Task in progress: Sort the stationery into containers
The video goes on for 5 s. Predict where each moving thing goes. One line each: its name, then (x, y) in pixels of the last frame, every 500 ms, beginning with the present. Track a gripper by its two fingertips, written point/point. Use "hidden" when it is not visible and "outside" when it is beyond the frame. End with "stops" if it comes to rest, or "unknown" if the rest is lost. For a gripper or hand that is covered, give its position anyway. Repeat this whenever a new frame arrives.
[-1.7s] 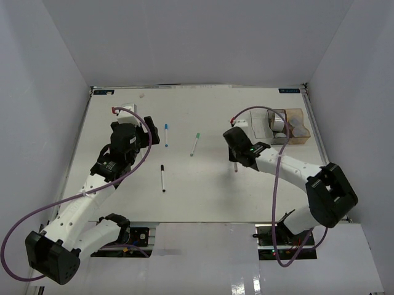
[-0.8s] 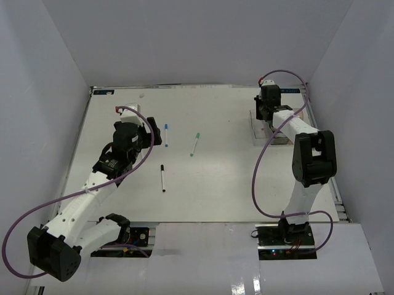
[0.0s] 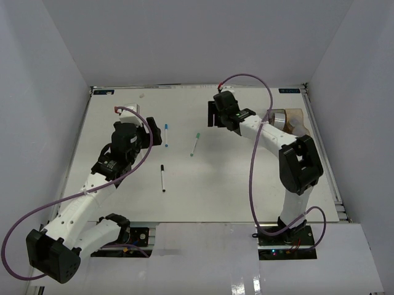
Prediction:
green-capped marker: (195, 144) (195, 144) (198, 146) (216, 144) (251, 126) (254, 129) (257, 132) stops
black-capped marker: (163, 178) (163, 178) (163, 178) (163, 178) (163, 178) (163, 178) (163, 178) (163, 178) (163, 178) (165, 177) (179, 169)
left gripper: (150, 118)/(159, 132) (149, 118)/(159, 131) (148, 117)/(158, 130) (149, 117)/(159, 130) (149, 117)/(160, 130) (151, 118)/(161, 131) (152, 122)/(162, 134) (153, 149)/(166, 153) (154, 175)/(170, 172) (161, 173)/(169, 172) (179, 163)/(182, 164)
right gripper: (210, 126)/(223, 127) (198, 136)/(210, 137) (193, 146)/(202, 146) (213, 145)/(217, 145) (248, 128)/(253, 128) (250, 126)/(259, 126) (252, 126)/(264, 126) (252, 146)/(265, 147) (252, 166)/(265, 168) (250, 168)/(263, 169) (236, 167)/(250, 173)

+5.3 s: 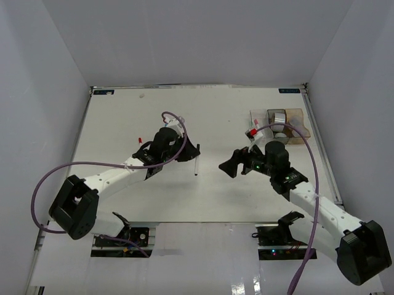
black-capped marker: (197, 160) (204, 155) (206, 154) (210, 147) (248, 121) (261, 120) (257, 133) stops
red-capped marker: (142, 149) (142, 149) (142, 149) (142, 149) (142, 149) (142, 149) (142, 149) (142, 149) (142, 149) (142, 149) (152, 146)
left gripper: (198, 151)/(199, 154) (204, 146)/(206, 149) (205, 145)/(207, 148) (186, 131)/(207, 148) (148, 107)/(166, 124) (142, 119)/(154, 140) (140, 121)/(152, 142) (138, 127)/(150, 146) (134, 149)/(149, 146) (136, 151)/(146, 148) (149, 148)/(155, 147)
right gripper: (220, 167)/(233, 177) (207, 159)/(221, 169) (202, 156)/(214, 164) (208, 148)/(212, 152) (246, 127)/(250, 128) (259, 121)/(264, 121) (255, 127)/(266, 126) (257, 138)/(270, 138) (258, 153)/(270, 155) (258, 154)/(270, 156) (240, 150)/(252, 154)

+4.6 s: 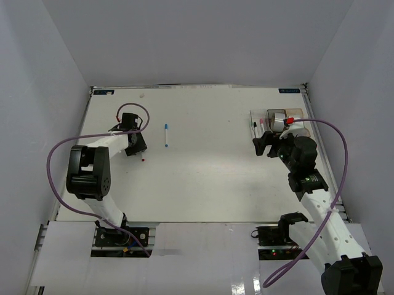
red-capped marker: (142, 149) (155, 145) (168, 142) (179, 138) (180, 138) (180, 138) (220, 127) (260, 118) (260, 127) (260, 132) (260, 132)
left gripper: (138, 151)/(145, 149) (152, 147)/(158, 147) (167, 143)/(170, 144) (179, 139)/(181, 142) (180, 139)/(182, 141) (180, 138)/(182, 142) (170, 129)/(177, 141) (159, 120)/(171, 140) (157, 121)/(168, 142) (157, 123)/(168, 142) (157, 132)/(172, 137)
right gripper: (258, 154)/(270, 156) (234, 149)/(246, 153) (210, 143)/(222, 150) (187, 137)/(200, 146) (175, 130)/(186, 138) (176, 131)/(182, 135) (217, 123)/(222, 125) (259, 117)/(263, 118) (259, 121)/(265, 121) (260, 122)/(272, 123) (267, 143)/(278, 147)

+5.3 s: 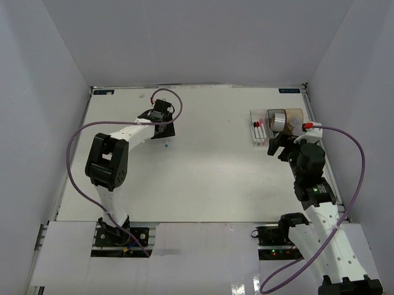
blue-capped marker: (166, 135) (167, 136) (173, 138) (186, 138) (199, 139) (201, 138) (235, 119) (257, 115) (256, 125) (255, 129) (255, 129)
left gripper: (158, 137)/(174, 135) (163, 140)/(171, 139) (171, 143)/(174, 143) (183, 143)/(186, 145) (196, 144)/(198, 147) (197, 143)/(200, 147) (182, 125)/(190, 139) (166, 116)/(174, 136) (161, 115)/(168, 136) (157, 112)/(165, 133) (132, 118)/(148, 126)
right gripper: (270, 154)/(281, 159) (265, 156)/(277, 160) (251, 154)/(263, 157) (225, 146)/(237, 151) (198, 137)/(210, 145) (197, 135)/(204, 140) (232, 119)/(236, 122) (255, 118)/(259, 119) (258, 120)/(267, 120) (281, 122)/(294, 127) (305, 139)/(333, 144)

